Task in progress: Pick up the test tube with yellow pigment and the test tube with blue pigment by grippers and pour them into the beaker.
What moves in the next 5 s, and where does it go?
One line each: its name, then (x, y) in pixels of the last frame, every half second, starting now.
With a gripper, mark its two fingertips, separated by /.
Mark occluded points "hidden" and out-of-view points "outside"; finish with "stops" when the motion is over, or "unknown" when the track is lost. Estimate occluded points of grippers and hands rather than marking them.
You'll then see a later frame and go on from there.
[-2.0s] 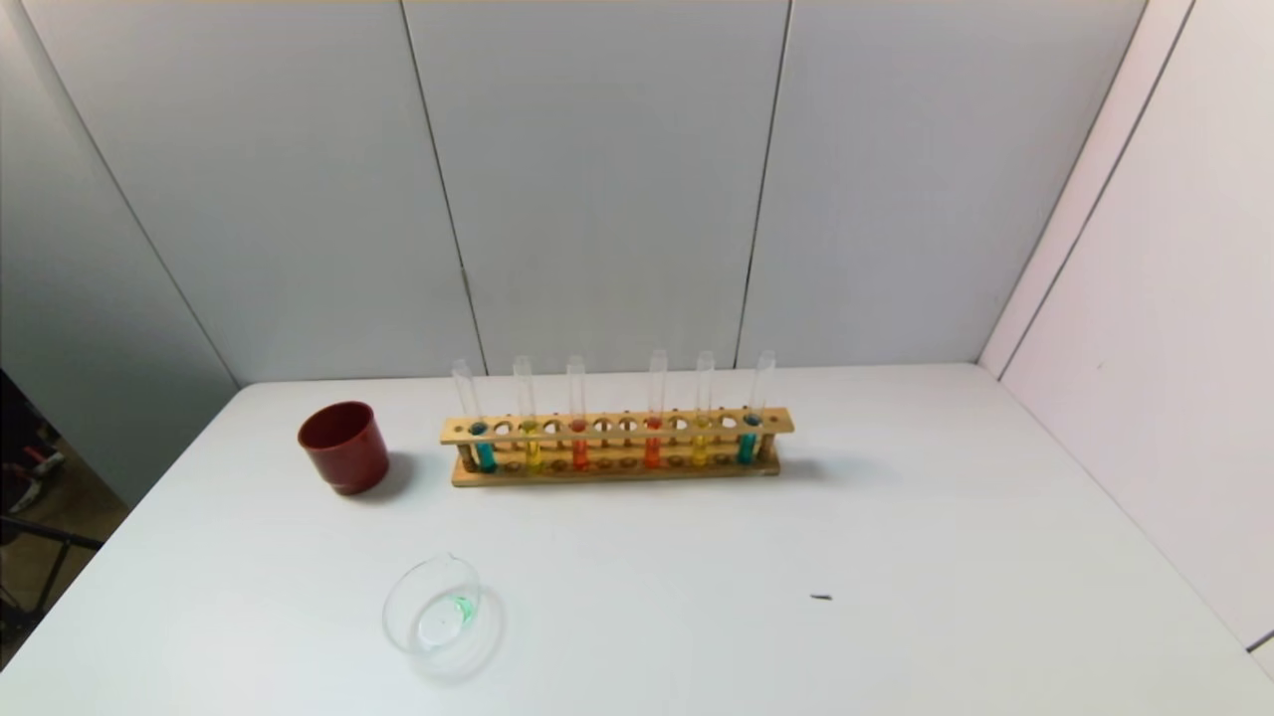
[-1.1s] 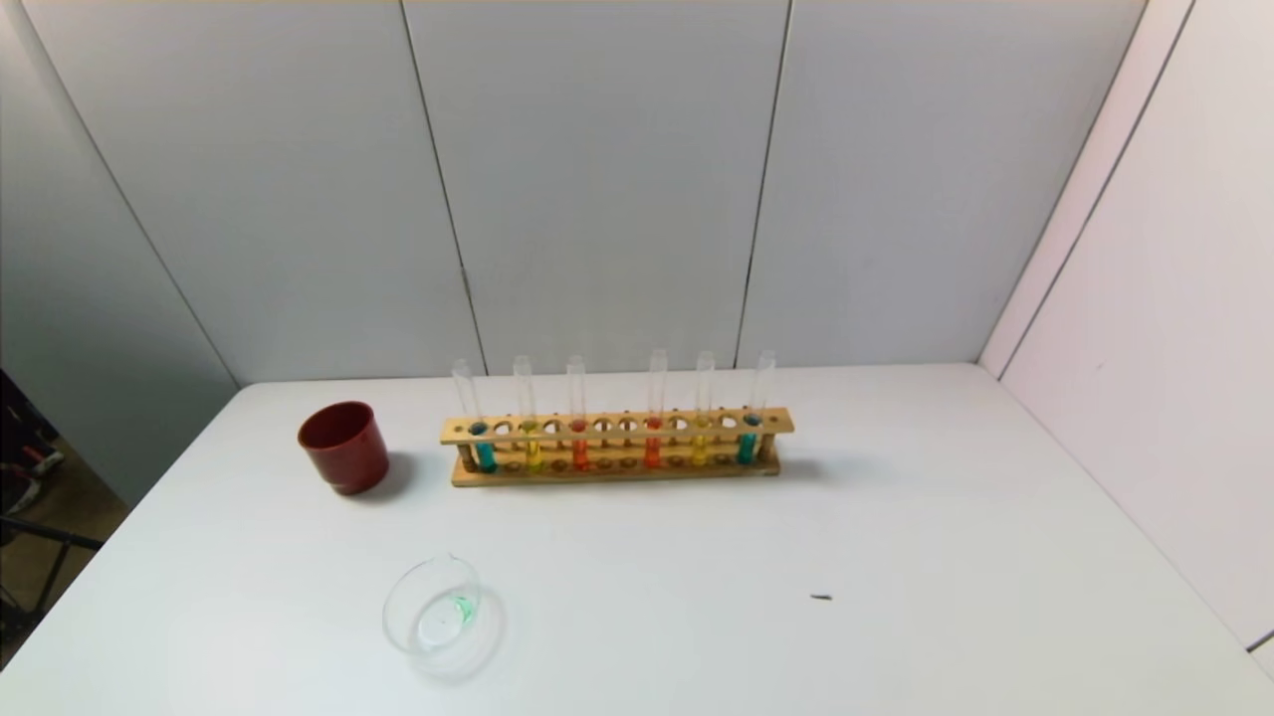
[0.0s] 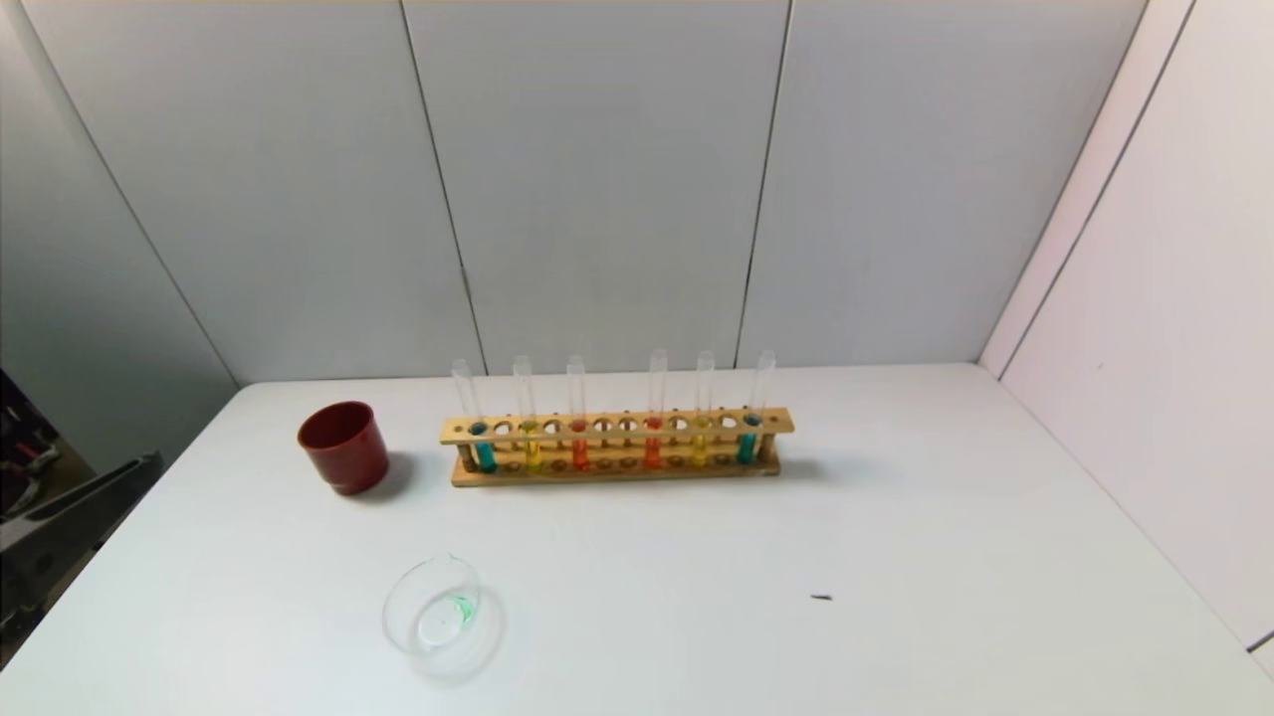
robot's left gripper: (6, 421)/(151, 447) (214, 388)/(324, 394) (305, 401)/(403, 403) (389, 396)/(480, 400) (405, 398)/(490, 400) (411, 380)/(494, 381) (420, 374)/(502, 375) (440, 375)/(507, 376) (470, 374)/(483, 375) (470, 373)/(483, 373) (464, 359)/(477, 360)

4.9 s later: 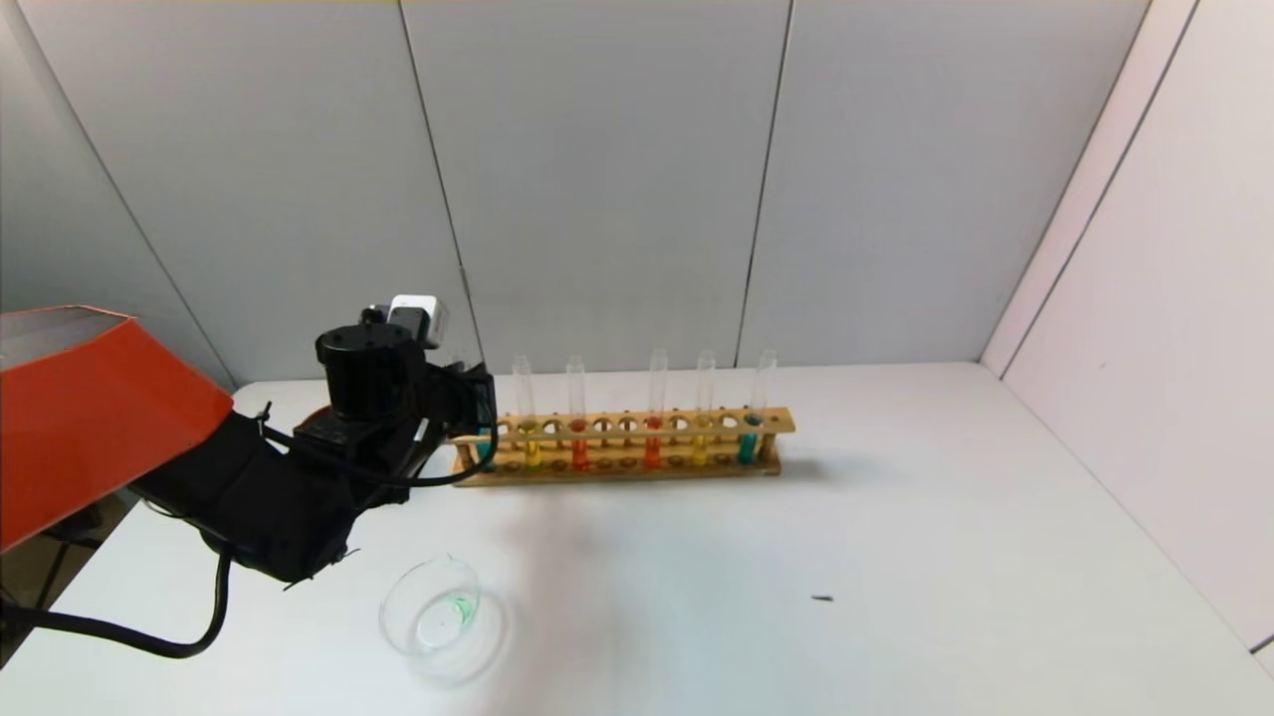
test tube with blue pigment: (472, 404) (463, 378) (456, 352) (413, 333) (305, 376) (222, 515) (186, 613) (209, 642) (249, 641) (283, 627) (302, 628)
robot's left gripper: (466, 363)/(479, 363) (455, 337)/(469, 337) (445, 304)/(459, 304) (409, 273)/(424, 274) (307, 303)/(327, 306) (248, 446)/(267, 458) (247, 521)/(261, 537) (255, 570)/(266, 588) (316, 577)/(323, 595) (341, 583)/(347, 601) (363, 585)/(367, 602)

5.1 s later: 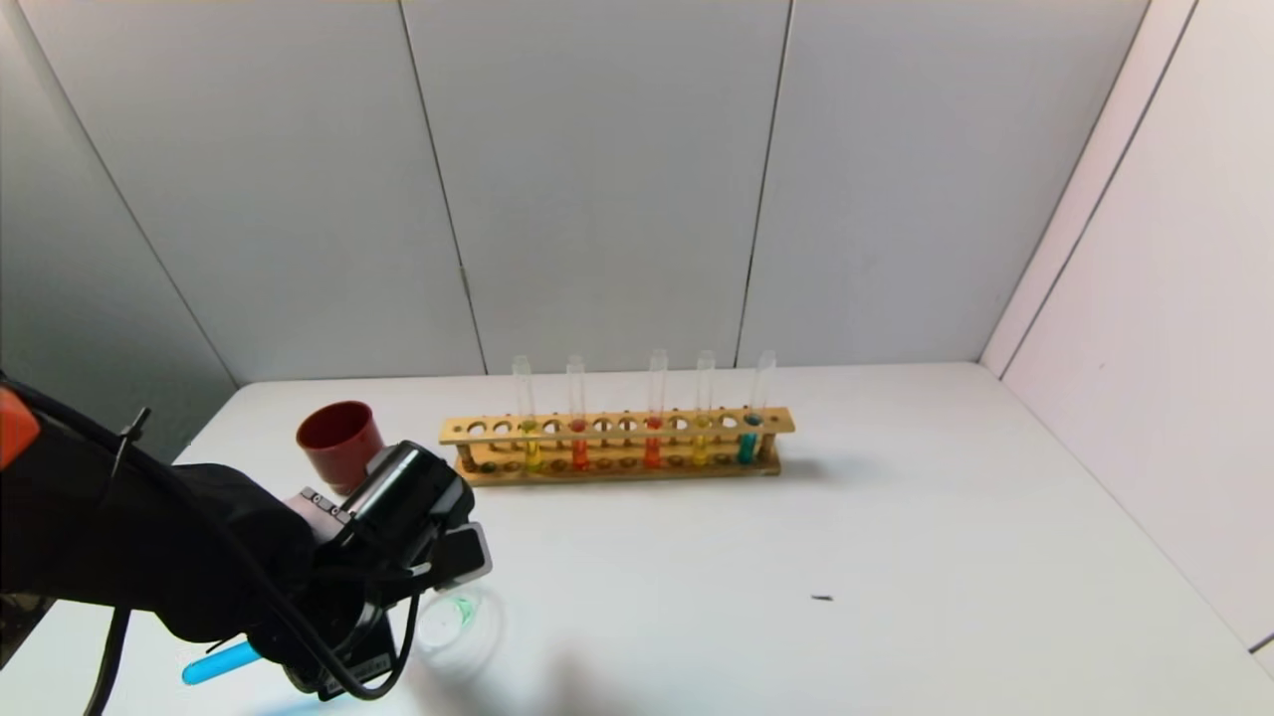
test tube with blue pigment: (305, 629) (288, 627) (281, 621) (268, 621) (269, 605) (286, 596) (291, 593) (296, 593) (296, 590) (288, 592) (255, 619)
robot's left gripper: (364, 586)/(368, 603) (358, 587)/(361, 604) (357, 583)/(358, 602) (347, 589)/(346, 608) (348, 579)/(347, 597) (359, 574)/(356, 592) (366, 575)/(363, 593) (373, 575)/(369, 594) (373, 575)/(369, 594) (366, 571)/(362, 590) (342, 575)/(344, 595)

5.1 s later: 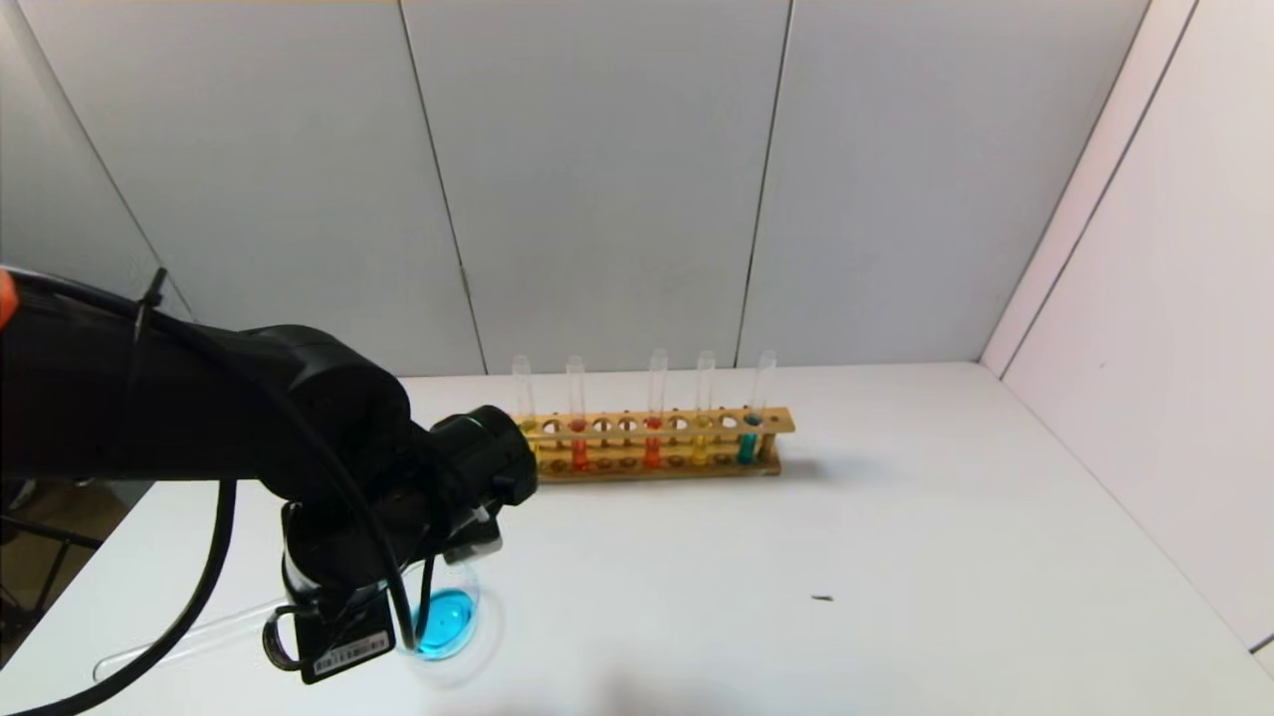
test tube with blue pigment: (251, 622) (244, 611) (261, 527) (276, 406) (289, 350) (313, 342) (324, 342) (321, 361) (323, 387) (332, 404) (341, 411)
robot's left gripper: (340, 574)/(343, 594) (326, 532)/(339, 547) (309, 447)/(326, 456) (292, 349)/(311, 352) (284, 302)/(302, 303) (305, 291)/(321, 291) (314, 294)/(329, 293) (312, 314)/(326, 313) (318, 336)/(333, 335) (313, 356)/(338, 354) (282, 349)/(368, 343)

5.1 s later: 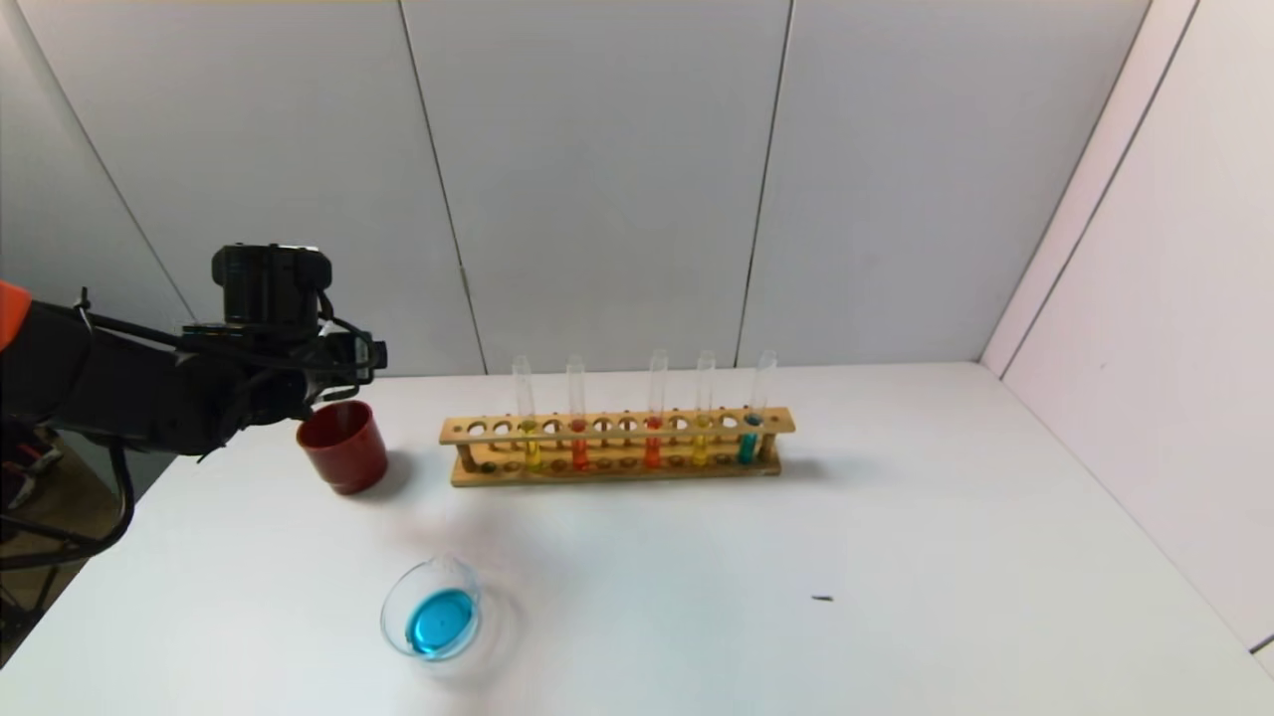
robot's left gripper: (281, 347)/(372, 341) (313, 359)/(420, 357) (354, 376)/(467, 375) (396, 392)/(505, 389) (430, 395)/(532, 392) (454, 400)/(550, 399) (462, 386)/(553, 386) (461, 381)/(548, 379) (466, 382)/(552, 381) (482, 381)/(546, 380) (513, 381)/(526, 381)

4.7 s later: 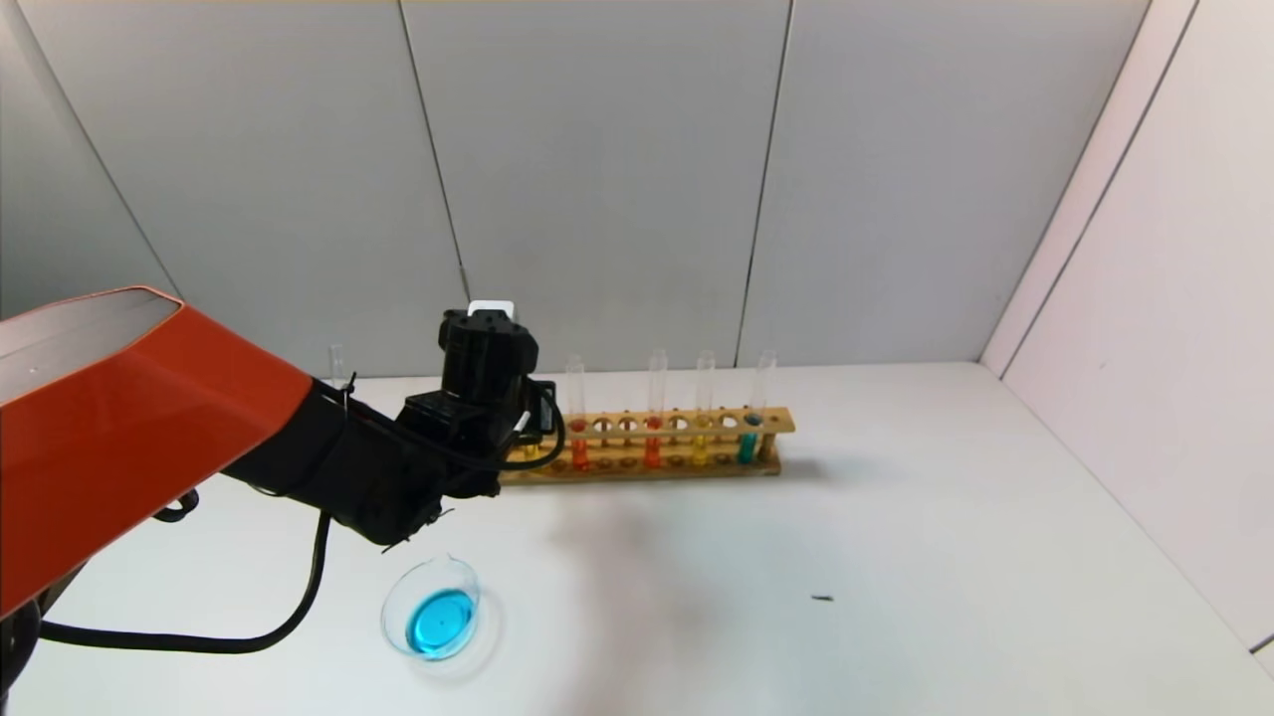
test tube with yellow pigment: (528, 414) (529, 412) (528, 405) (519, 384) (499, 349) (466, 307) (396, 328) (326, 394) (292, 475) (275, 544) (281, 585)
robot's left gripper: (501, 380)/(533, 380) (513, 381)/(526, 381) (508, 374)/(521, 375) (504, 351)/(517, 352) (493, 311)/(507, 311) (465, 263)/(481, 263) (388, 269)/(407, 271) (330, 325)/(350, 330) (311, 414)/(329, 424) (306, 485)/(320, 498) (307, 536)/(316, 552)

